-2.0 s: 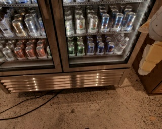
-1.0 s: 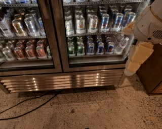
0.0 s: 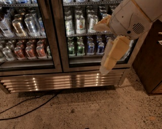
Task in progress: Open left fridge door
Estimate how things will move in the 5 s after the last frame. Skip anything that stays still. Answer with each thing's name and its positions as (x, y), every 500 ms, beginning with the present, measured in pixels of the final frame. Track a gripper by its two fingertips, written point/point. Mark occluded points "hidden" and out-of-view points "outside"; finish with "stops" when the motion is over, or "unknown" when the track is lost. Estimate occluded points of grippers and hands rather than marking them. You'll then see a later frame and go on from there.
robot gripper with yellow fingers: (94, 28)/(103, 73) (91, 32)/(99, 75) (81, 46)/(87, 82) (61, 68)/(64, 96) (54, 71)/(56, 97) (54, 69)/(56, 97) (59, 66)/(60, 99) (64, 62)/(65, 101) (70, 60)/(69, 102) (68, 59)/(70, 103) (65, 56)/(74, 104)

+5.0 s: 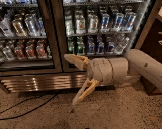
steel-framed glass fridge door: (28, 38) (28, 38) (28, 38) (28, 38) (28, 38) (28, 38) (28, 38) (31, 38) (33, 39) (32, 41) (32, 42)
robot gripper with yellow fingers: (65, 56)/(74, 104) (66, 57)/(73, 104) (67, 56)/(68, 103) (66, 54)/(67, 102) (64, 48)/(61, 99) (60, 41)/(53, 95) (60, 41)/(50, 91) (60, 41)/(50, 91) (60, 38)/(49, 86) (60, 34)/(48, 77) (59, 30)/(47, 69)

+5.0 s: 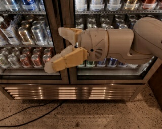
steel-framed glass fridge door: (32, 42) (31, 47) (30, 52) (33, 54) (44, 48) (44, 48) (44, 48) (43, 47) (42, 46) (26, 61) (21, 68)
robot gripper with yellow fingers: (59, 30)/(47, 69) (58, 31)/(45, 70) (58, 31)/(45, 70) (55, 35)/(45, 70) (65, 30)/(47, 69) (64, 31)/(45, 65) (63, 31)/(45, 54) (62, 31)/(47, 46) (58, 33)/(48, 43) (49, 39)/(46, 43) (46, 41)/(46, 43)

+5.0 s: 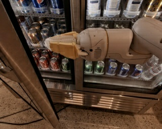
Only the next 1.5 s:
steel-framed glass fridge door: (21, 68) (31, 54) (26, 49) (17, 45)

